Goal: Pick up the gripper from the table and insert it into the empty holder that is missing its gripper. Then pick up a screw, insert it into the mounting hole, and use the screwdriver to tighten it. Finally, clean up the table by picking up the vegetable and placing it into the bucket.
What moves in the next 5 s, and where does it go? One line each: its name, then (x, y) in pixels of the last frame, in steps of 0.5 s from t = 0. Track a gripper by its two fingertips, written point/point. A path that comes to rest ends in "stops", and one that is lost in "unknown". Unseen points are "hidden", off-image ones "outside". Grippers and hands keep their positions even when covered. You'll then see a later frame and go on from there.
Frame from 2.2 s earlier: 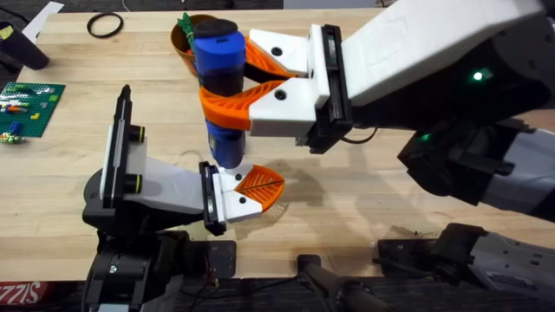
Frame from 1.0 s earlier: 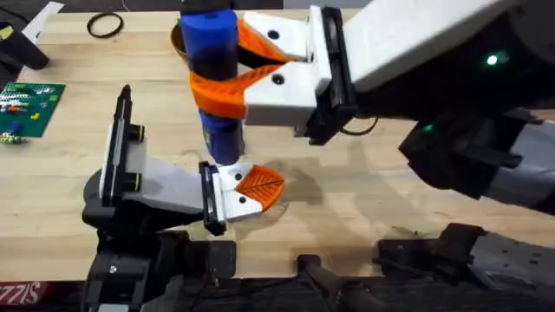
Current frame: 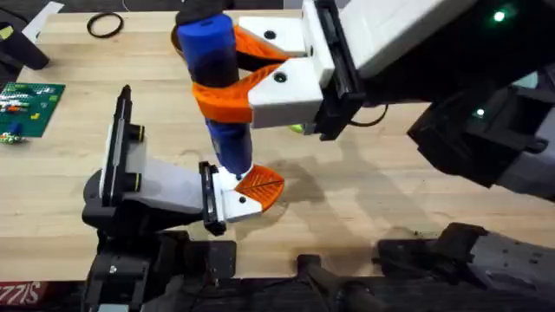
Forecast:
blue electric screwdriver: (219, 87) (220, 89) (221, 93) (217, 93) (208, 100) (210, 89) (213, 87) (214, 89) (214, 90) (215, 90) (216, 84)
right gripper: (197, 98)/(195, 54) (197, 101)/(196, 56) (197, 104)/(195, 59) (194, 105)/(192, 60) (184, 112)/(184, 67) (185, 101)/(187, 56) (189, 97)/(189, 53) (190, 97)/(191, 54) (191, 99)/(191, 55) (191, 99)/(191, 55) (191, 93)/(192, 49)

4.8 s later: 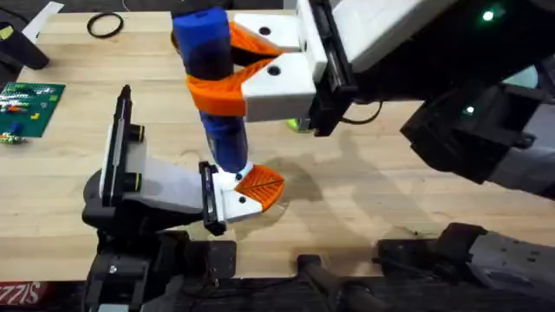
blue electric screwdriver: (215, 82) (217, 85) (220, 85) (220, 85) (220, 86) (219, 88) (217, 89) (217, 90) (216, 89) (216, 91) (217, 98)
right gripper: (191, 91)/(192, 47) (193, 94)/(194, 50) (197, 93)/(196, 49) (197, 93)/(196, 49) (196, 94)/(195, 51) (195, 95)/(194, 52) (194, 96)/(193, 53) (193, 96)/(193, 54) (193, 94)/(192, 53) (192, 97)/(191, 56) (194, 107)/(192, 66)

